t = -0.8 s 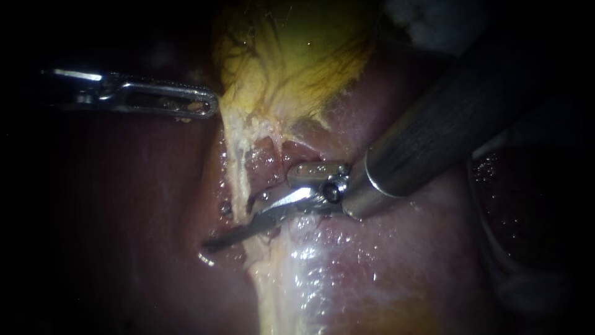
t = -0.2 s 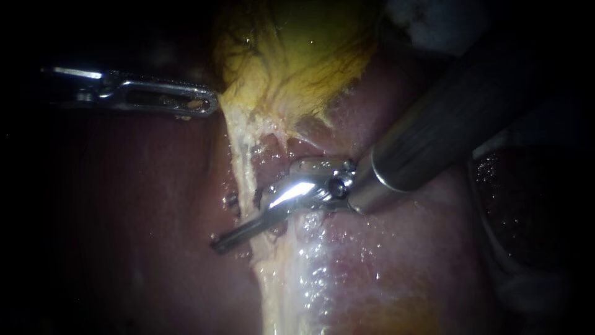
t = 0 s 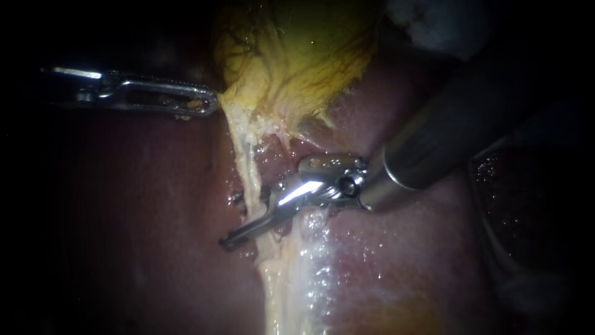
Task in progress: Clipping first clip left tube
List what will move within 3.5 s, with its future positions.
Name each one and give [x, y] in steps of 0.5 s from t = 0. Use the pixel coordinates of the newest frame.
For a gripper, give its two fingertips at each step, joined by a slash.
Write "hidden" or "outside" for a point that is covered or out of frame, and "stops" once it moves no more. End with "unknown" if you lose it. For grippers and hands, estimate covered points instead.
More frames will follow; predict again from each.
white surgical clip: [255, 213] [269, 206] [272, 207] [266, 213] [261, 220] [257, 234] [254, 248] [251, 259]
right gripper: [222, 244]/[232, 199] [244, 234]/[242, 198] [252, 237]/[241, 202] [245, 240]/[234, 209] [239, 244]/[228, 217] [235, 255]/[226, 235] [230, 267]/[224, 252] [227, 275]/[222, 265]

